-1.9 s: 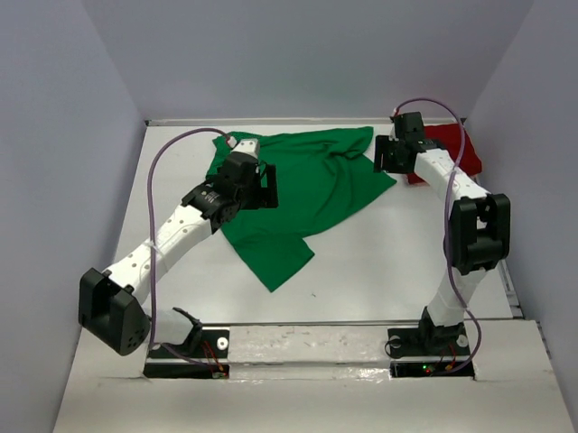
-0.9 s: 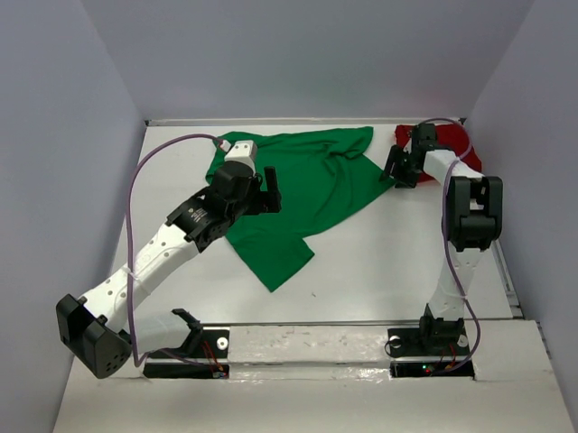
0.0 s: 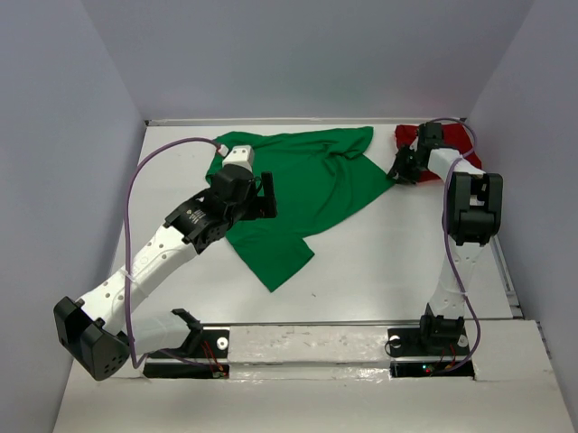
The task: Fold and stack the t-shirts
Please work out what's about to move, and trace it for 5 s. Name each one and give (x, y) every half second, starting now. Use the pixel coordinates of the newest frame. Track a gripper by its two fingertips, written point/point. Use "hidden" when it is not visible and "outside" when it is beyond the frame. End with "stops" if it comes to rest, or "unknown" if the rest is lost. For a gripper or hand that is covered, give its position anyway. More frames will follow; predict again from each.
green t-shirt: (291, 191) (291, 191) (291, 191) (291, 191) (291, 191) (291, 191) (293, 190) (293, 190) (294, 182) (294, 185) (326, 210)
robot's left gripper: (243, 203)/(275, 201) (262, 230)/(276, 230) (257, 289)/(282, 284) (268, 293)/(289, 290) (263, 284)/(282, 280) (273, 281)/(287, 279) (284, 281)/(284, 281) (276, 281)/(276, 281) (268, 241)/(268, 241) (232, 178)/(232, 178) (187, 164)/(188, 164)
robot's right gripper: (387, 177)/(395, 181) (390, 181)/(390, 181) (390, 181)/(390, 181) (391, 180)/(391, 180) (391, 178)/(391, 178) (393, 175)/(393, 175) (393, 175)/(393, 175) (393, 176)/(393, 176) (405, 159)/(405, 159) (407, 141)/(407, 141) (446, 118)/(446, 118)

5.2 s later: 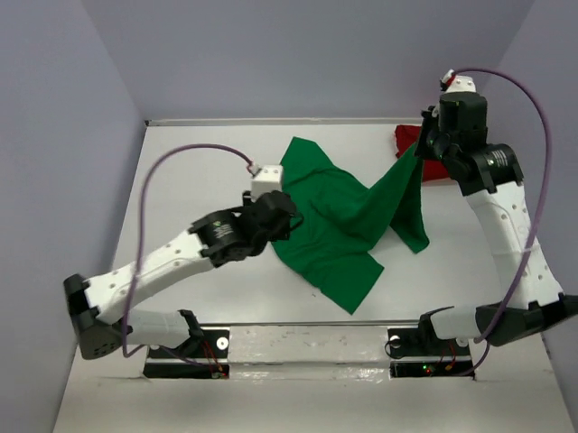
green t-shirt: (340, 221) (338, 222) (338, 222) (338, 222) (339, 222) (341, 222) (343, 223) (339, 215) (335, 207) (334, 209) (332, 211)
robot's left gripper: (265, 220)/(285, 222) (315, 282)/(326, 286) (352, 299)/(372, 313) (340, 304)/(357, 316) (347, 303)/(362, 314) (360, 310)/(368, 316) (365, 310)/(365, 310) (297, 271)/(297, 271) (264, 231)/(264, 231) (219, 200)/(219, 200) (258, 265)/(273, 266)
robot's right gripper: (421, 139)/(421, 139) (409, 147)/(409, 147) (407, 146)/(407, 146) (406, 146)/(406, 146) (404, 146)/(404, 146) (405, 143)/(405, 143) (404, 144)/(404, 144) (398, 148)/(398, 148) (380, 154)/(380, 154) (403, 128)/(403, 128) (400, 139)/(400, 139)

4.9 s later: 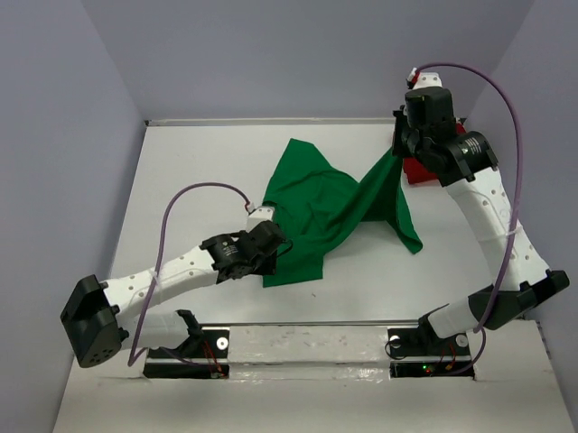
green t-shirt: (332, 211) (331, 212) (331, 212) (331, 211) (332, 210) (333, 200) (323, 184) (274, 191) (280, 218) (292, 197) (287, 175)
robot's left gripper: (257, 262)/(272, 263) (262, 267)/(274, 266) (262, 283)/(274, 281) (273, 281)/(284, 279) (281, 278)/(281, 278) (264, 216)/(264, 216) (195, 157)/(195, 157) (103, 146)/(103, 146) (136, 117)/(136, 117) (206, 104)/(206, 104) (153, 121)/(153, 121)
robot's right gripper: (400, 139)/(400, 139) (396, 143)/(396, 143) (395, 142)/(395, 142) (394, 142)/(394, 142) (393, 143)/(393, 143) (396, 142)/(396, 142) (440, 103)/(440, 103) (525, 101)/(525, 101) (469, 99)/(469, 99) (425, 103)/(425, 103) (465, 110)/(465, 110)

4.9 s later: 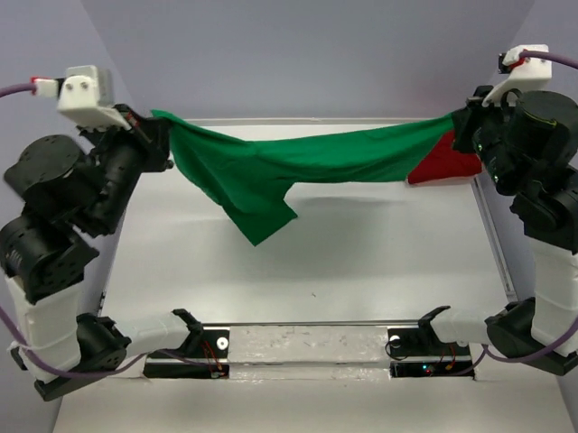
green t-shirt: (289, 170) (278, 201) (293, 237) (285, 179) (278, 181) (280, 212) (288, 204) (268, 155) (262, 193) (272, 214) (281, 164)
robot's left gripper: (168, 116)/(168, 116) (134, 126)/(134, 126) (229, 128)/(229, 128) (207, 111)/(207, 111) (136, 135)/(136, 135) (164, 105)/(164, 105) (220, 116)/(220, 116) (175, 91)/(175, 91) (112, 127)/(112, 127) (148, 97)/(148, 97) (188, 78)/(188, 78)
robot's right gripper: (459, 108)/(459, 108) (460, 114)/(460, 114) (386, 132)/(386, 132) (388, 118)/(388, 118) (450, 120)/(450, 120) (432, 121)/(432, 121) (373, 110)/(373, 110) (411, 98)/(411, 98) (448, 106)/(448, 106) (433, 97)/(433, 97) (429, 85)/(429, 85)

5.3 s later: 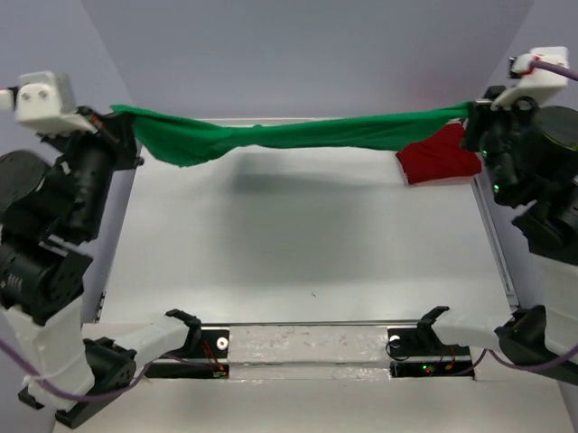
green t-shirt: (275, 136) (280, 182) (286, 215) (292, 198) (296, 185) (296, 182) (298, 164) (299, 171) (293, 193) (286, 174) (286, 143)
robot's left gripper: (134, 106)/(134, 106) (124, 114)/(124, 114) (218, 94)/(218, 94) (222, 120)/(222, 120) (230, 123)/(230, 123) (237, 116)/(237, 116) (233, 87)/(233, 87) (153, 107)/(153, 107) (180, 123)/(180, 123) (218, 58)/(218, 58) (165, 84)/(165, 84)
robot's right gripper: (476, 98)/(476, 98) (488, 106)/(488, 106) (402, 106)/(402, 106) (390, 120)/(390, 120) (388, 131)/(388, 131) (389, 116)/(389, 116) (405, 104)/(405, 104) (492, 100)/(492, 100) (449, 140)/(449, 140) (388, 76)/(388, 76) (454, 92)/(454, 92)

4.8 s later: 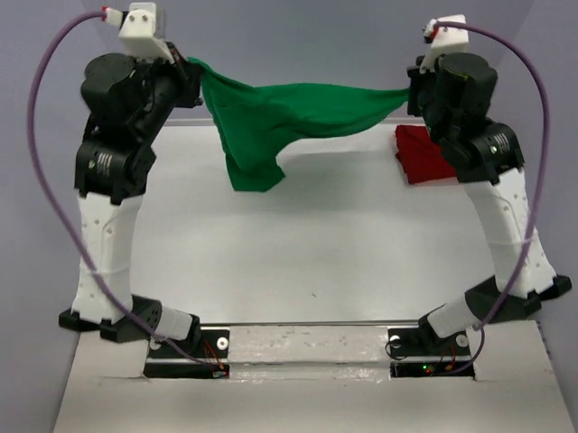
green t-shirt: (282, 119) (291, 185) (287, 251) (290, 254) (292, 241) (297, 231) (305, 222) (305, 225) (305, 227) stops
robot's left gripper: (200, 65)/(200, 65) (131, 135)/(131, 135) (202, 112)/(202, 112) (238, 162)/(238, 162) (240, 147)/(240, 147) (236, 146)/(236, 146) (224, 146)/(224, 146) (250, 161)/(250, 161) (259, 177)/(259, 177) (250, 192)/(250, 192) (245, 186)/(245, 186)
robot's right gripper: (420, 80)/(420, 80) (483, 128)/(483, 128) (402, 147)/(402, 147) (373, 164)/(373, 164) (379, 159)/(379, 159) (388, 128)/(388, 128) (395, 128)/(395, 128) (390, 144)/(390, 144) (391, 145)/(391, 145) (394, 151)/(394, 151) (398, 149)/(398, 149)

